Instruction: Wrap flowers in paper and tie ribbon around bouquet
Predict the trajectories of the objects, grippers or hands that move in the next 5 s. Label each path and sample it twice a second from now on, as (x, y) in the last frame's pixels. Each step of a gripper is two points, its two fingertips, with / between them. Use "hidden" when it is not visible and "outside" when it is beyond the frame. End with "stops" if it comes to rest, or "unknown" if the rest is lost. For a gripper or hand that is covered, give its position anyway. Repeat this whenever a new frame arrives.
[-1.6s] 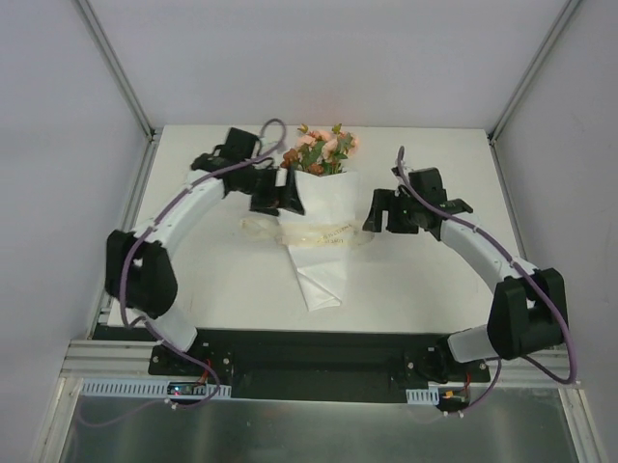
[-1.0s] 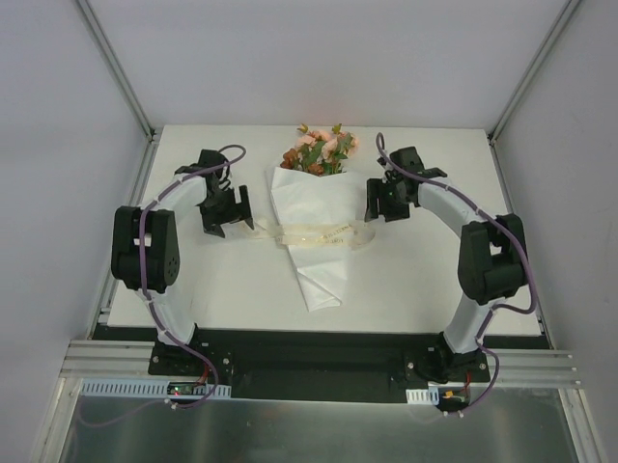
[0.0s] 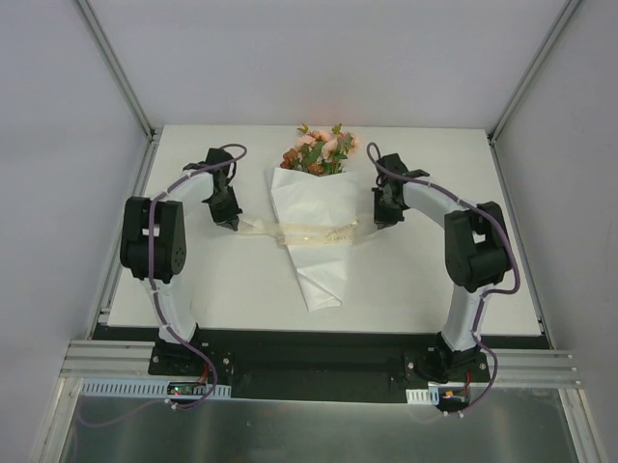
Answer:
robot's left gripper: (236, 228)/(238, 228) (224, 226)/(225, 226) (242, 214)/(243, 213) (220, 226)/(223, 226) (248, 201)/(268, 205) (316, 210)/(330, 230) (325, 215)/(337, 237) (329, 231)/(336, 243) (332, 236)/(333, 237) stops
robot's right gripper: (381, 227)/(381, 227) (385, 210)/(385, 210) (380, 214)/(380, 214) (358, 192)/(358, 192) (351, 187)/(351, 187) (343, 180)/(343, 180) (345, 185)/(345, 185) (350, 193)/(350, 193) (362, 213)/(366, 215) (384, 206)/(402, 211) (382, 214)/(388, 214)

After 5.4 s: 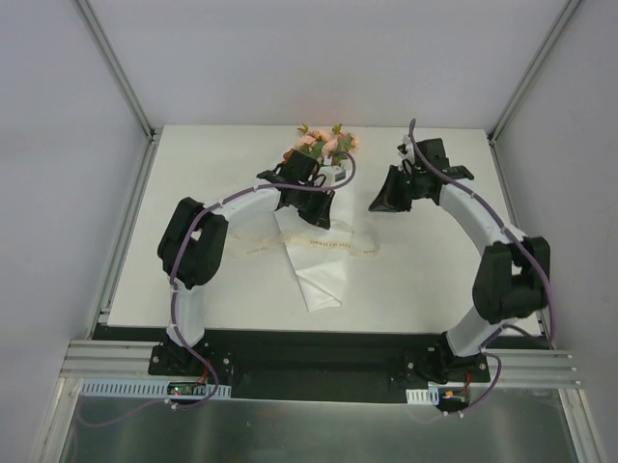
cream printed ribbon: (305, 242) (302, 238) (301, 238) (298, 238) (295, 237) stops
robot's left gripper: (330, 226)/(331, 226) (329, 223)/(330, 223) (319, 227)/(327, 229) (293, 212)/(303, 215) (318, 218)/(333, 225) (328, 220)/(339, 235) (332, 215)/(342, 231) (332, 220)/(342, 234) (326, 236)/(334, 249) (328, 235)/(329, 236) (328, 228)/(329, 229)
robot's right gripper: (370, 209)/(370, 209) (341, 176)/(341, 176) (339, 176)/(339, 176) (305, 137)/(305, 137) (335, 178)/(335, 178) (345, 205)/(345, 205) (344, 209)/(344, 209) (345, 213)/(345, 213) (352, 192)/(352, 192) (339, 191)/(339, 191) (326, 206)/(326, 206)

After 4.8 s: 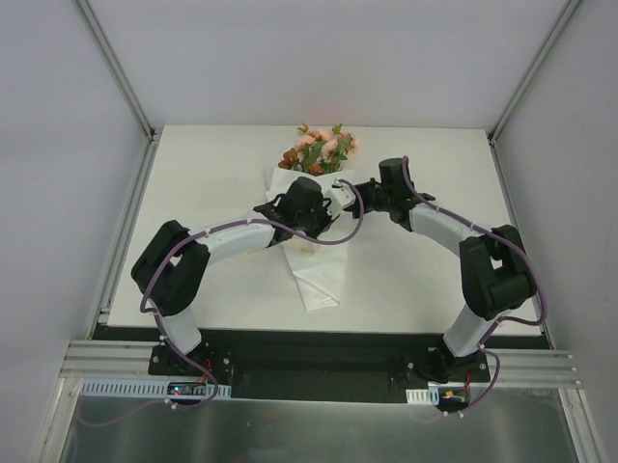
cream printed ribbon: (292, 240) (292, 240) (292, 241) (294, 241) (294, 241) (294, 242) (294, 242) (298, 240) (301, 239) (302, 237) (315, 233)
robot's left gripper: (329, 227)/(330, 228) (328, 229)/(329, 230) (326, 227)/(326, 228) (329, 222)/(330, 222) (330, 224)/(330, 225) (328, 223)/(329, 224) (318, 217)/(329, 221) (231, 230)/(256, 216) (224, 257)/(239, 246) (219, 226)/(220, 225) (216, 220)/(217, 220)
robot's right gripper: (325, 199)/(325, 199) (327, 218)/(327, 219) (335, 199)/(346, 218) (345, 233)/(357, 237) (338, 233)/(346, 236) (335, 226)/(335, 226) (352, 259)/(352, 259) (369, 241)/(369, 241) (379, 226)/(379, 226) (401, 199)/(401, 199) (447, 180)/(447, 180)

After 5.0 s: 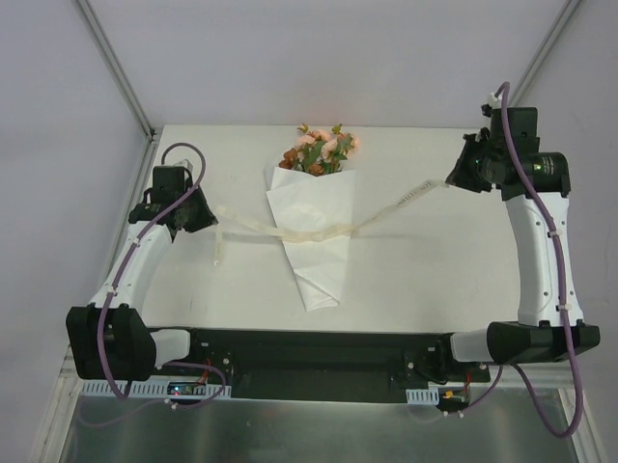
cream printed ribbon: (316, 232) (316, 238) (315, 239) (313, 239) (312, 239) (311, 239) (311, 240) (311, 242) (310, 242) (306, 241) (304, 240)
robot's left gripper: (216, 220)/(217, 220) (206, 231)/(207, 230) (182, 240)/(183, 239) (199, 244)/(222, 224) (236, 257)/(251, 227) (234, 261)/(250, 232) (242, 259)/(256, 232) (259, 263)/(269, 241) (255, 245)/(255, 245) (243, 234)/(244, 234) (204, 247)/(205, 247)
robot's right gripper: (450, 181)/(450, 181) (461, 220)/(461, 220) (454, 225)/(454, 225) (442, 220)/(466, 232) (369, 221)/(388, 238) (367, 240)/(375, 249) (373, 243)/(373, 243) (375, 246)/(375, 246) (379, 242)/(379, 242) (383, 229)/(383, 229) (411, 229)/(411, 229)

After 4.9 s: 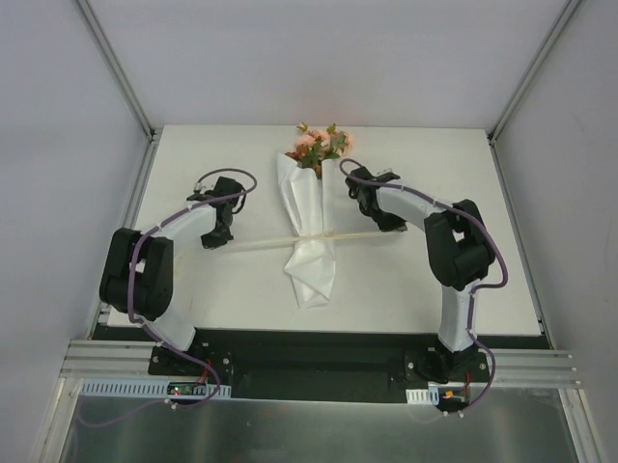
cream printed ribbon: (303, 239) (312, 247) (314, 250) (312, 251) (311, 252) (311, 251) (310, 250) (312, 250) stops
robot's left gripper: (208, 247)/(209, 247) (189, 251)/(190, 251) (190, 253)/(191, 253) (195, 252)/(220, 234) (253, 266)/(271, 237) (271, 266)/(278, 249) (266, 247)/(267, 246) (285, 224)/(286, 223) (297, 222)/(298, 222) (326, 241)/(327, 241) (327, 245)/(328, 245)
robot's right gripper: (407, 228)/(407, 228) (429, 248)/(429, 248) (428, 247)/(428, 247) (421, 239)/(425, 241) (385, 238)/(413, 254) (382, 244)/(407, 262) (394, 241)/(420, 260) (390, 244)/(413, 255) (400, 246)/(409, 249) (404, 238)/(404, 238) (363, 216)/(363, 216)

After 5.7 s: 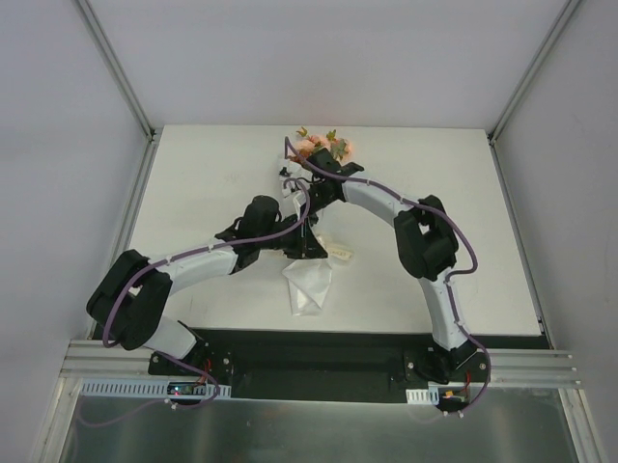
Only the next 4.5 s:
robot's right gripper: (282, 240)/(282, 240) (285, 260)/(285, 260) (282, 249)/(290, 248) (322, 226)/(343, 228) (323, 224)/(340, 226) (323, 229)/(333, 231) (327, 226)/(328, 226) (326, 230)/(337, 229) (327, 241)/(330, 241) (316, 234)/(316, 234)

